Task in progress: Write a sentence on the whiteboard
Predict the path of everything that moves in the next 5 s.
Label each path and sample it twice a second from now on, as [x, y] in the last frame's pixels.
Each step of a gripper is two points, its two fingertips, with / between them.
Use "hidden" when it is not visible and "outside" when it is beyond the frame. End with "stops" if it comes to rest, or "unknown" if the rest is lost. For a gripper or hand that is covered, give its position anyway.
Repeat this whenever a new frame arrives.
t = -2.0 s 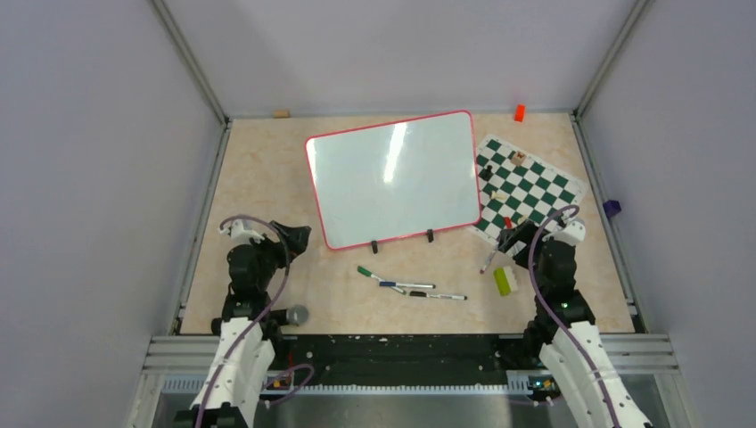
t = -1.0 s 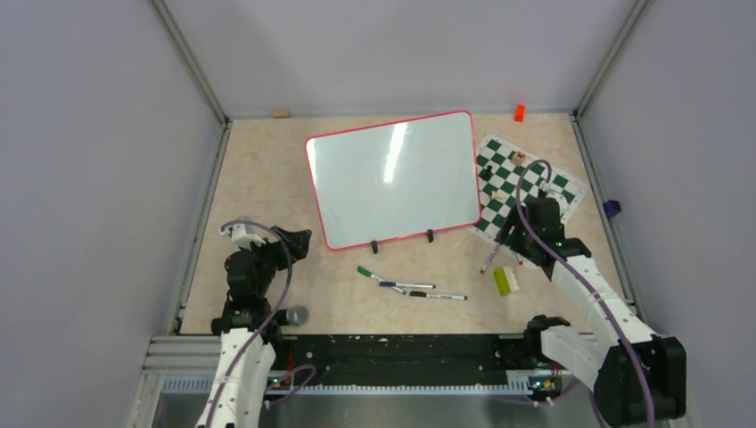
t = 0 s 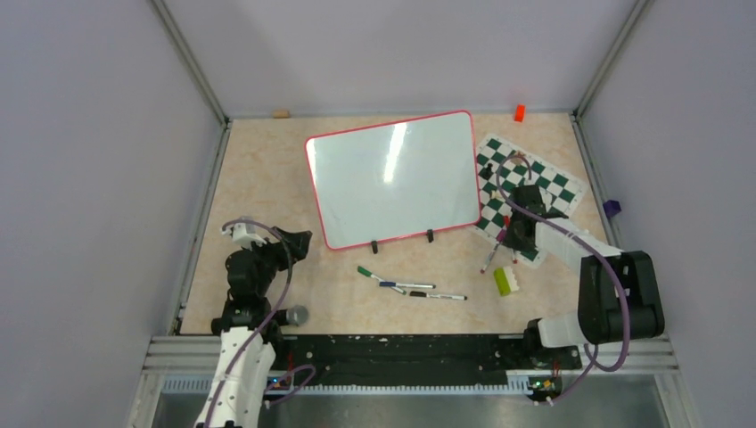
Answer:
red marker with white barrel: [512, 240] [503, 221] [447, 231] [419, 263] [391, 284] [386, 286] [388, 282] stops
red marker cap: [507, 221] [500, 201] [441, 211] [407, 246] [377, 267] [371, 271] [373, 287] [375, 284] stops
robot's left gripper: [290, 242]/[308, 232] [295, 240]/[313, 233] [354, 253]/[368, 266] [374, 261]/[390, 291] [370, 254]/[383, 279] [376, 263]/[383, 279] [380, 283]/[381, 285] stops
robot's right gripper: [511, 245]/[516, 247] [512, 226]/[513, 226] [450, 237]/[451, 237] [425, 270]/[426, 270] [395, 290]/[396, 290] [389, 292]/[390, 292] [384, 281]/[391, 281] [381, 257]/[402, 250] [386, 275]/[400, 269] [386, 283]/[395, 278] [382, 281]/[389, 278]

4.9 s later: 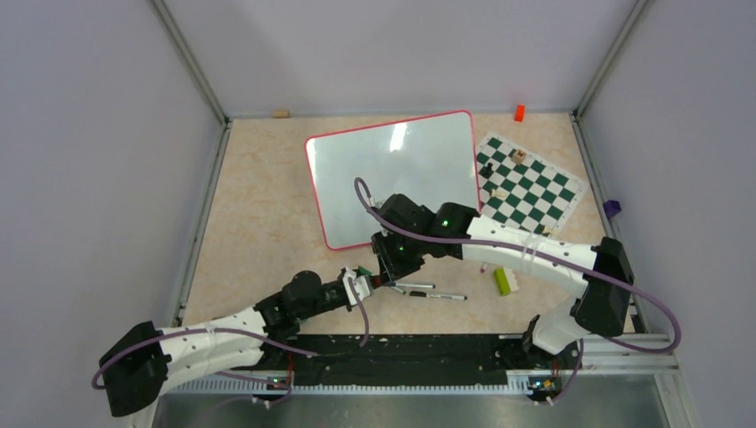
red marker with white barrel: [389, 278] [389, 278] [412, 260] [429, 249] [437, 244] [445, 240] [452, 240] [455, 241] [456, 241] [461, 246] [467, 243]
red marker cap: [377, 281] [377, 281] [382, 275] [385, 272] hidden hidden hidden hidden [293, 266] stops
robot's left gripper: [383, 279]/[383, 282] [383, 279]/[383, 281] [390, 264]/[391, 266] [386, 274]/[387, 276] [380, 274]/[382, 275] [322, 258]/[324, 257] [289, 265]/[290, 263] [288, 268]/[294, 262] [284, 259]/[293, 251] [309, 241]/[328, 230] [317, 243]/[338, 232]
robot's right gripper: [382, 281]/[389, 278] [386, 279]/[388, 278] [402, 261]/[403, 260] [434, 246]/[436, 245] [455, 238]/[457, 238] [448, 238]/[450, 237] [449, 239]/[451, 239] [452, 241]/[454, 240] [454, 241]/[455, 240] [460, 243]/[462, 242] [471, 250]/[472, 250]

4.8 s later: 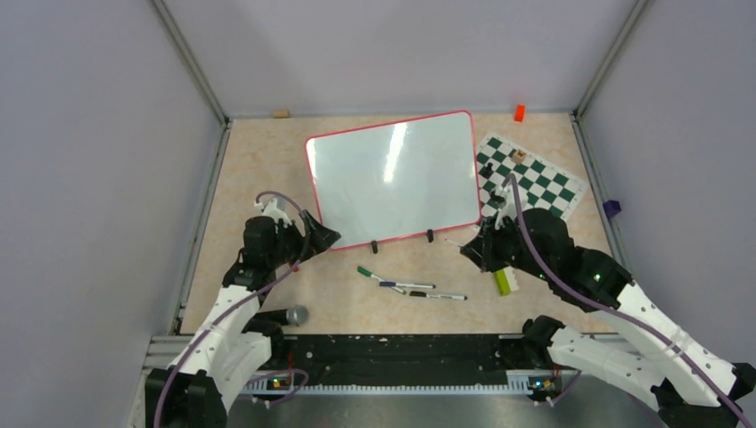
red marker with white barrel: [464, 248] [472, 236] [481, 226] [470, 208] [461, 201] [465, 206] [470, 210] [476, 213] [461, 214] [444, 208] [432, 194]
robot's left gripper: [316, 245]/[337, 234] [314, 231]/[337, 224] [325, 231]/[341, 227] [319, 235]/[341, 232] [319, 233]/[340, 231] [325, 235]/[345, 236] [331, 243]/[349, 246] [321, 240]/[342, 243] [316, 230]/[339, 234] [316, 224]/[339, 230] [301, 222]/[320, 222]
robot's right gripper: [465, 247]/[466, 246] [471, 248]/[473, 248] [478, 217]/[480, 217] [468, 214]/[469, 214] [464, 188]/[466, 188] [461, 204]/[463, 203] [461, 217]/[464, 217] [464, 215]/[466, 214] [459, 224]/[461, 224] [445, 209]/[447, 208] [429, 193]/[431, 192]

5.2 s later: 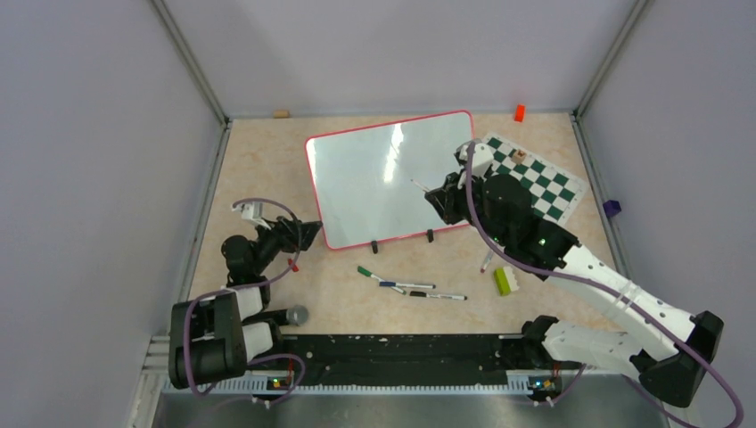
red-framed whiteboard: [396, 180] [396, 180] [397, 180] [399, 181] [409, 185] [420, 195] stops
red marker with white barrel: [429, 192] [430, 190] [430, 191] [431, 192] [433, 193] [429, 196] [404, 205] hidden hidden hidden [366, 175]
robot's left gripper: [301, 221]/[319, 221] [312, 200]/[324, 201] [328, 195]/[334, 199] [340, 201]/[340, 201] [347, 204]/[347, 204] [358, 217]/[358, 218] stops
robot's right gripper: [429, 192]/[431, 191] [431, 191]/[433, 190] [431, 191]/[432, 190] [432, 193]/[433, 192] [433, 194]/[434, 194] [434, 195]/[436, 194] [393, 208]/[395, 207] [392, 192]/[394, 191] [384, 159]/[386, 158] [381, 166]/[383, 165] [367, 171]/[369, 170]

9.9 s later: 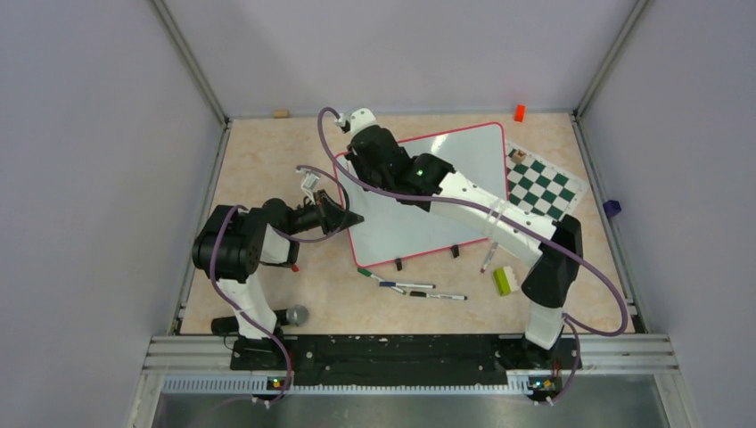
red marker with white barrel: hidden hidden hidden hidden hidden [402, 176] [417, 190] [416, 179] [407, 176] [398, 174] [392, 167]
robot's right gripper: [363, 170]/[365, 169] [361, 176]/[363, 175] [363, 179]/[365, 177] [366, 182]/[368, 181] [375, 182]/[377, 180] [400, 170]/[402, 169] [417, 191]/[419, 190] [417, 178]/[419, 177] [401, 119]/[403, 118] [396, 161]/[398, 161] [394, 169]/[396, 168]

